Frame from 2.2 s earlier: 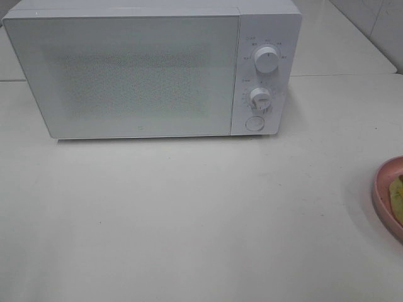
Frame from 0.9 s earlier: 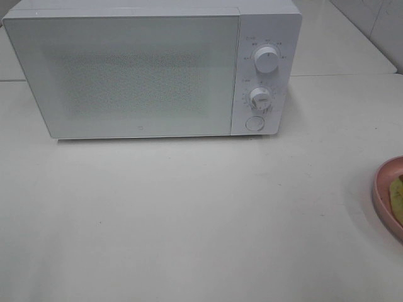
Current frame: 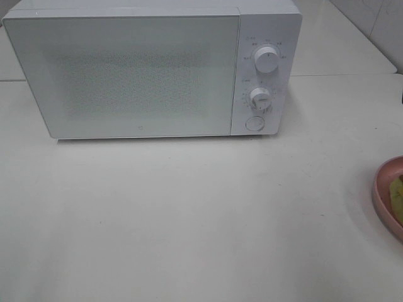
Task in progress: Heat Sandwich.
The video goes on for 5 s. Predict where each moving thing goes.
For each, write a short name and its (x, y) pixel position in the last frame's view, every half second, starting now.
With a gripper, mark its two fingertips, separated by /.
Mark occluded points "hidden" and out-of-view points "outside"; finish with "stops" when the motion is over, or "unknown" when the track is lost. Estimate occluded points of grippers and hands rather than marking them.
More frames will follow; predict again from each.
black robot gripper: outside (360, 86)/(363, 75) (316, 94)/(319, 84) (291, 114)/(295, 104) (274, 135)/(278, 126) (276, 129)/(281, 118) (287, 141)/(289, 130) (288, 154)/(287, 144) (277, 154)/(276, 146) (263, 142)/(262, 134) (257, 132)/(255, 126)

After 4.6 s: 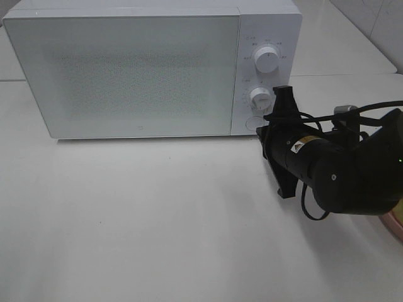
white microwave door: (128, 75) (128, 75) (128, 75) (128, 75) (128, 80) (122, 90) (93, 120) (64, 150) stops
black robot gripper: (259, 135)/(258, 130) (256, 130)/(254, 125) (252, 126)/(251, 121) (251, 126)/(250, 121) (251, 125)/(250, 120) (251, 125)/(250, 120) (251, 125)/(250, 120) (251, 125)/(250, 120) (253, 124)/(252, 119) (251, 139)/(253, 134) (256, 165)/(267, 161)

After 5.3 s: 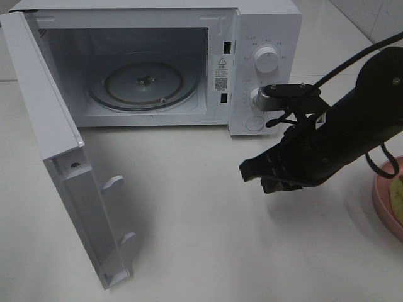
black robot gripper: (266, 190)/(286, 187) (347, 201)/(369, 193) (343, 203)/(391, 189) (347, 211)/(399, 191) (346, 224)/(398, 199) (349, 229)/(396, 206) (366, 225)/(393, 212) (379, 222)/(388, 215) (380, 222)/(389, 215) (384, 222)/(392, 215) (385, 224)/(393, 216)

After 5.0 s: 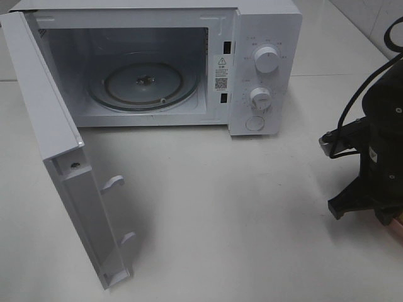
pink plate with sandwich: (401, 196) (402, 184) (401, 177) (383, 172) (356, 171) (325, 172) (294, 173) (273, 169) (266, 162) (238, 148) (215, 159)
black robot gripper: (385, 224)/(393, 216) (389, 215)/(395, 207) (382, 210)/(390, 201) (375, 211)/(381, 200) (362, 212)/(365, 200) (343, 214)/(346, 201) (324, 214)/(326, 201) (307, 208)/(309, 195) (302, 199)/(304, 186) (278, 185)/(281, 172) (257, 191)/(260, 179)

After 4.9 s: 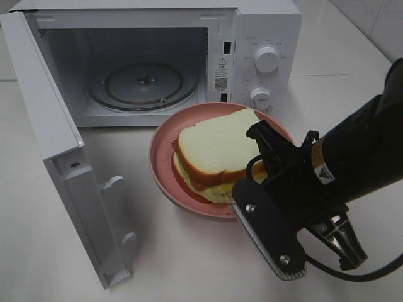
pink plate with sandwich: (223, 160) (185, 155) (175, 136) (160, 120) (143, 110) (135, 98) (134, 89) (133, 82) (140, 80) (142, 85) (142, 85)
black robot gripper: (266, 193)/(268, 181) (224, 184)/(227, 172) (210, 161)/(213, 150) (192, 143)/(195, 133) (172, 131)/(175, 122) (162, 119)/(164, 110) (158, 112)/(160, 103) (154, 104)/(155, 96) (154, 105)/(156, 97) (156, 110)/(156, 96) (156, 110)/(155, 81)

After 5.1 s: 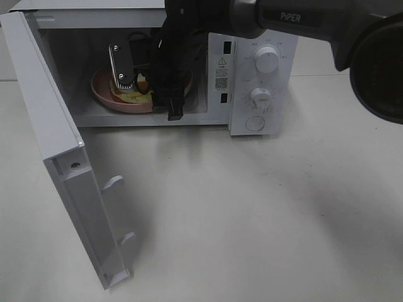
black robot gripper: (156, 110)/(155, 79) (168, 122)/(165, 82) (187, 136)/(184, 91) (214, 157)/(211, 106) (244, 172)/(243, 117) (285, 186)/(296, 132) (321, 198)/(351, 151) outside outside outside outside

